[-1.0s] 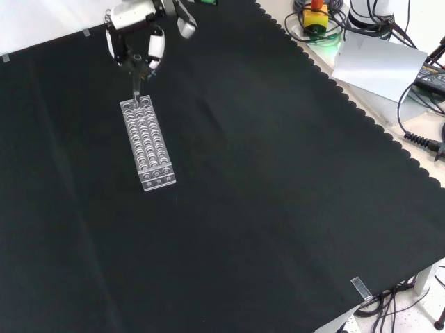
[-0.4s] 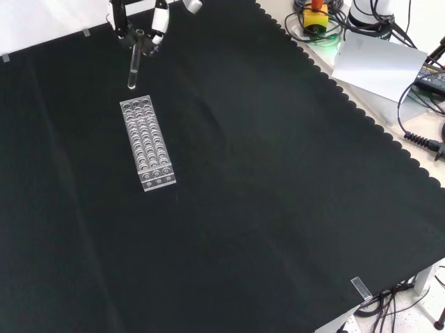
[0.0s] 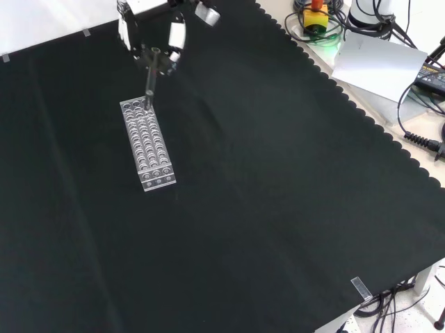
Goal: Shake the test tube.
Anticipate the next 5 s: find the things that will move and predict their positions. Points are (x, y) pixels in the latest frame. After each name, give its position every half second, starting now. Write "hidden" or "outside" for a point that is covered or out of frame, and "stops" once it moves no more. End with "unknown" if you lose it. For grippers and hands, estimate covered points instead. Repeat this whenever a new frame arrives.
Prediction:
clear glass test tube: (152, 79) (171, 96) (158, 67) (138, 27) (127, 2) (125, 0) (136, 47) (179, 97) (162, 75) (149, 51) (146, 43)
robot's hand: (163, 64) (186, 83) (170, 58) (143, 7) outside outside (147, 33) (194, 85) (173, 60) (154, 23) (156, 29)

